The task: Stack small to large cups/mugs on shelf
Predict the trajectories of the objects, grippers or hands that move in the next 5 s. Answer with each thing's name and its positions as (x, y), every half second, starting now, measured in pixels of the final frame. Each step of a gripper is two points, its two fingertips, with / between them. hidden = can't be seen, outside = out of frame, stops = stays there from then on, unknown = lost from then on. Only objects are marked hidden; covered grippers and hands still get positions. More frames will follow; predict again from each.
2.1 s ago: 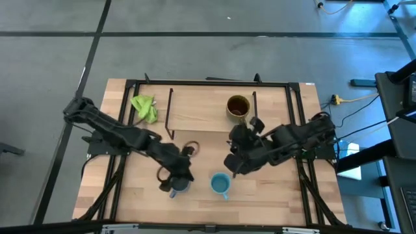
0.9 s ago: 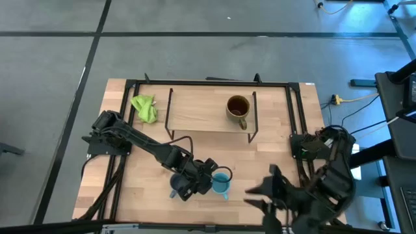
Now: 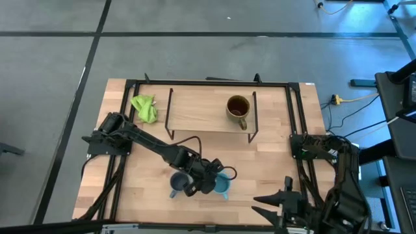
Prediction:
light blue mug: (220, 184) (220, 183) (217, 178) (215, 173) (214, 169) (211, 160) (209, 155) (208, 144) (207, 129) (207, 115) (206, 111)
robot's left gripper: (215, 184)/(211, 187) (213, 187)/(209, 191) (214, 184)/(210, 187) (210, 179)/(210, 179) (209, 175)/(208, 175) (208, 162)/(207, 163) (206, 165)/(205, 166) (202, 145)/(201, 145) (199, 129)/(199, 129) (200, 121)/(199, 121) (201, 118)/(200, 119)
robot's right gripper: (252, 207)/(254, 199) (249, 205)/(251, 197) (249, 203)/(251, 195) (250, 200)/(252, 193) (251, 198)/(253, 190) (252, 196)/(254, 189) (252, 195)/(255, 188) (252, 195)/(255, 188) (252, 195)/(255, 188) (251, 191)/(254, 184) (237, 178)/(240, 172)

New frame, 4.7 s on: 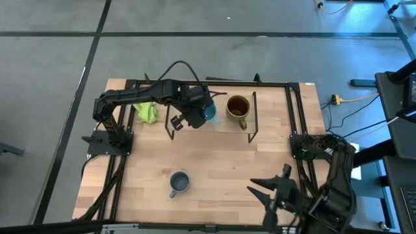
robot's left gripper: (201, 119)/(201, 120) (199, 117)/(199, 117) (198, 117)/(197, 117) (200, 117)/(198, 119) (200, 116)/(198, 118) (203, 113)/(201, 115) (195, 122)/(194, 125) (188, 120)/(188, 121) (185, 114)/(185, 115) (188, 112)/(188, 112) (189, 110)/(189, 110)
robot's right gripper: (247, 187)/(250, 180) (234, 174)/(238, 168) (234, 172)/(237, 166) (233, 172)/(237, 166) (234, 171)/(238, 165) (234, 170)/(238, 164) (228, 171)/(232, 166) (220, 160)/(224, 155) (219, 139)/(219, 139) (216, 127)/(216, 127) (221, 123)/(221, 123)

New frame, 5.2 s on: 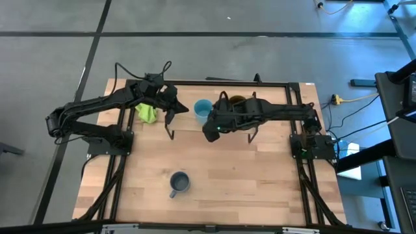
robot's left gripper: (189, 110)/(189, 110) (188, 111)/(188, 112) (188, 112)/(188, 112) (188, 113)/(188, 113) (188, 112)/(188, 112) (188, 112)/(188, 112) (189, 114)/(189, 114) (189, 113)/(189, 113) (188, 110)/(188, 110) (183, 117)/(183, 117) (169, 147)/(169, 147)
robot's right gripper: (217, 122)/(217, 122) (219, 118)/(219, 117) (219, 114)/(219, 114) (218, 113)/(218, 113) (216, 115)/(216, 115) (216, 115)/(216, 115) (216, 113)/(216, 113) (214, 109)/(214, 108) (214, 102)/(214, 102) (210, 112)/(211, 111) (210, 145)/(211, 143)

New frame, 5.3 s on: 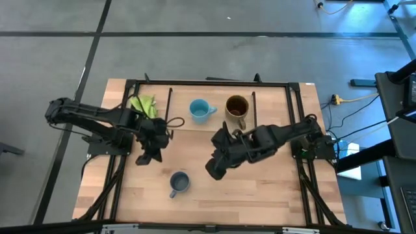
robot's left gripper: (162, 162)/(162, 162) (168, 172)/(167, 173) (182, 148)/(182, 151) (179, 120)/(180, 123) (176, 116)/(176, 119) (182, 102)/(182, 104) (189, 100)/(190, 102) stops
robot's right gripper: (212, 156)/(215, 153) (222, 173)/(225, 169) (215, 163)/(218, 157) (210, 141)/(212, 135) (210, 127)/(211, 121) (207, 123)/(208, 118) (205, 119)/(206, 114) (205, 123)/(205, 118) stops

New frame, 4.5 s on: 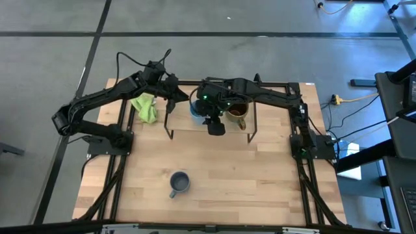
light blue mug: (200, 112) (200, 114) (202, 112) (202, 112) (203, 112) (204, 110) (202, 116) (203, 129) (205, 144) (207, 152) (209, 154)
robot's left gripper: (189, 97)/(189, 99) (190, 97)/(190, 98) (193, 99)/(193, 100) (193, 98)/(193, 100) (193, 99)/(193, 101) (193, 99)/(193, 101) (192, 99)/(192, 101) (190, 99)/(190, 101) (189, 98)/(189, 100) (188, 107)/(188, 108) (183, 106)/(183, 108)
robot's right gripper: (203, 125)/(202, 118) (204, 122)/(204, 116) (203, 120)/(203, 118) (203, 122)/(203, 117) (203, 123)/(202, 118) (202, 120)/(202, 118) (200, 122)/(200, 121) (201, 138)/(201, 137) (207, 156)/(207, 155) (209, 168)/(209, 166) (208, 167)/(209, 166)

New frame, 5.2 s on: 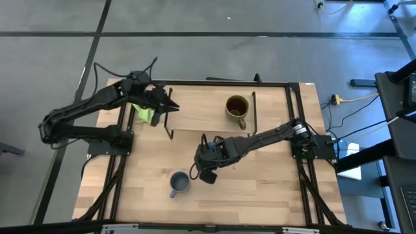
light blue mug: (209, 153) (210, 156) (211, 158) (212, 159) (213, 160) stops
robot's left gripper: (179, 108)/(179, 110) (177, 113)/(177, 115) (173, 114)/(173, 117) (173, 113)/(173, 116) (173, 113)/(173, 116) (173, 113)/(173, 116) (173, 113)/(173, 115) (173, 114)/(172, 116) stops
robot's right gripper: (207, 162)/(207, 160) (207, 166)/(208, 165) (209, 162)/(210, 161) (206, 165)/(207, 164) (208, 164)/(209, 163) (205, 165)/(209, 162) (204, 155)/(209, 151) (216, 157)/(222, 154) (214, 170)/(220, 166) (226, 172)/(230, 170) (230, 170)/(231, 170)

